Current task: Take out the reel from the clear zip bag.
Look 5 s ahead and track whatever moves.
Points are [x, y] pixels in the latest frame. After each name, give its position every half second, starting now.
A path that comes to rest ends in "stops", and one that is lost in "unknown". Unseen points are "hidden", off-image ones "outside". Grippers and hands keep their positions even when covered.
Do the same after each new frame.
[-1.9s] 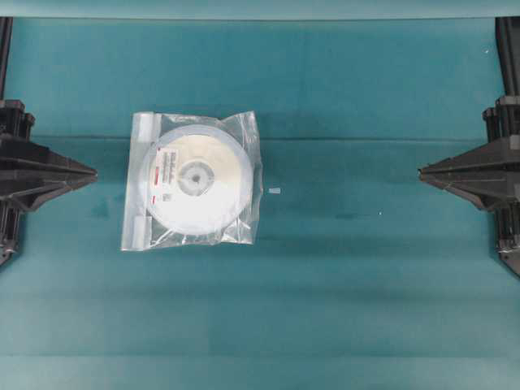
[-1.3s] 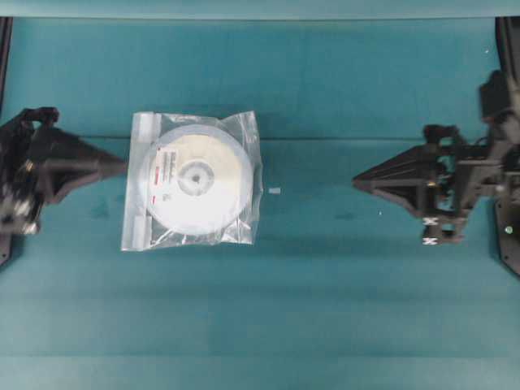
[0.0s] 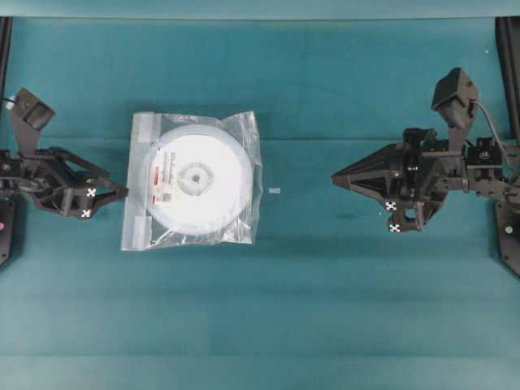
robot's left gripper: [110, 181] [120, 166] [129, 163] [131, 162] stops
robot's right gripper: [351, 176] [353, 177] [354, 177] [356, 179] [357, 179] [354, 181] [307, 171] [286, 174] [262, 173] [254, 175] [248, 180]

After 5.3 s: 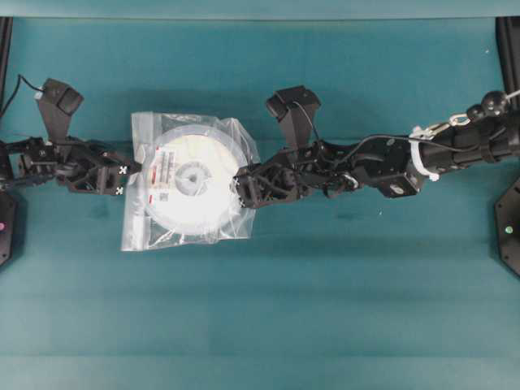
white component reel: [193, 180] [196, 181] [208, 182] [245, 184] [270, 184] [291, 183] [311, 182] [321, 182] stops
robot's right gripper: [243, 180] [245, 181] [265, 184] [302, 184] [329, 185] [353, 186] [371, 185] [383, 185] [384, 186] [384, 186] [384, 191]

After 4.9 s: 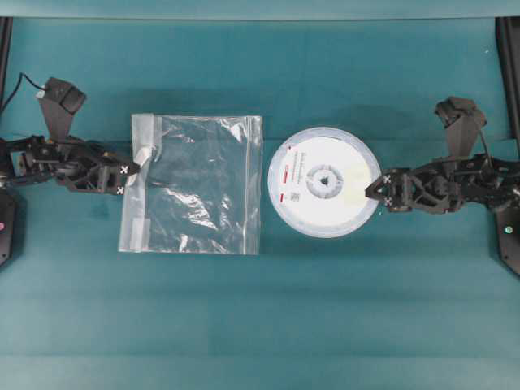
robot's left gripper: [132, 164] [133, 161] [130, 162] [108, 156] [81, 137] [68, 147] [65, 142] [57, 147] [56, 152] stops
robot's right gripper: [384, 190] [382, 190] [385, 189] [395, 189] [404, 174] [422, 160] [425, 165] [427, 164] stops

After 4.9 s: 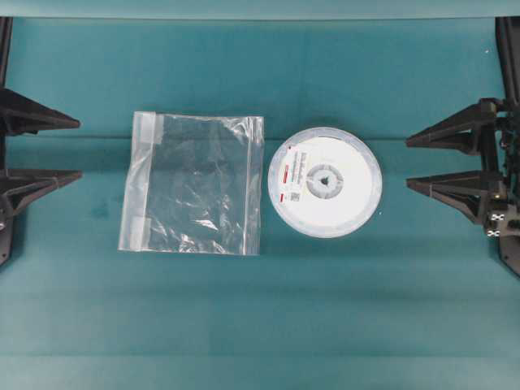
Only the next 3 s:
robot's left gripper: [56, 152] [56, 152] [56, 152] [56, 152] [46, 149] stops
robot's right gripper: [429, 164] [429, 164] [429, 164] [430, 163] [447, 157] [454, 160] [421, 166]

